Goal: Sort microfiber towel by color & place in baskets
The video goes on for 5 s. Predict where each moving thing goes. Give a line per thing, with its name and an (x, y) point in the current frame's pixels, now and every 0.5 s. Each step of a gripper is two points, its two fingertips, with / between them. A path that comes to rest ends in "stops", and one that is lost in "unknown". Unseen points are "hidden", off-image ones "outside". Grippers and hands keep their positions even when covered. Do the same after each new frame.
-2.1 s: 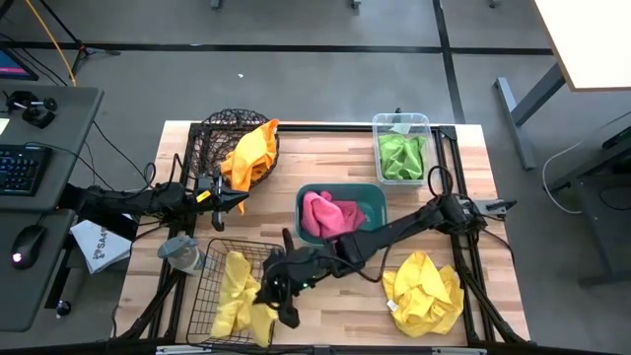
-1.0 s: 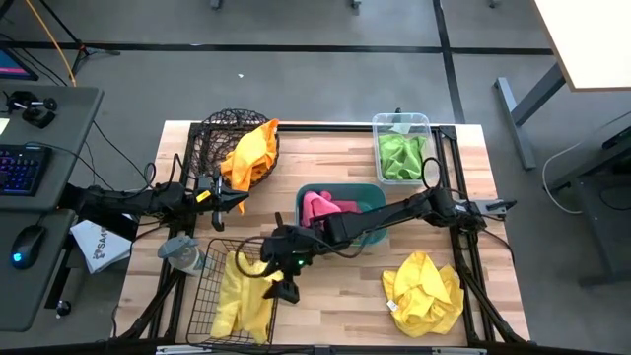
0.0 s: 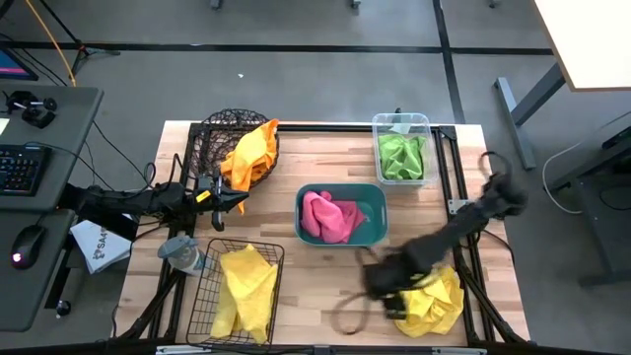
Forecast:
yellow microfiber towel with white tag: (418, 286) (418, 286) (417, 285) (396, 281) (307, 273) (243, 293) (243, 287) stops
yellow microfiber towel: (425, 305) (425, 305) (425, 305) (425, 305) (425, 305) (425, 305) (425, 305) (425, 305) (425, 305) (409, 303) (331, 295)
right gripper: (387, 307)/(375, 286) (428, 300)/(420, 283) (419, 298)/(415, 289) (403, 293)/(402, 289) (326, 283)/(326, 279) (258, 295)/(259, 292) (253, 285)/(254, 278) (277, 287)/(277, 265) (358, 310)/(350, 291) (409, 325)/(397, 309) (345, 314)/(338, 303)

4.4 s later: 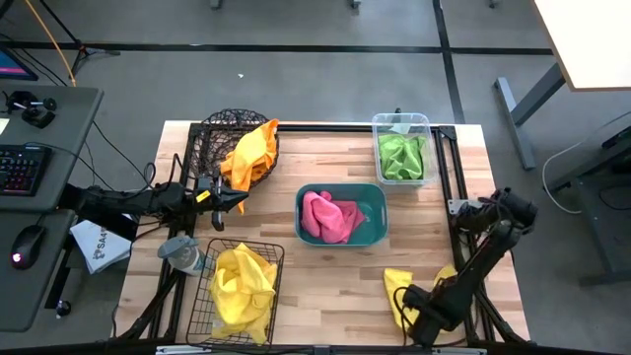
yellow microfiber towel: (425, 305) (346, 296) (268, 288) (231, 303) (234, 303) (239, 303) stops
right gripper: (422, 327)/(409, 311) (357, 316)/(350, 304) (293, 304)/(291, 298) (244, 313)/(244, 310) (244, 310)/(248, 293) (283, 276)/(280, 250) (361, 229)/(359, 211) (386, 208)/(386, 203) (387, 213)/(387, 211) stops

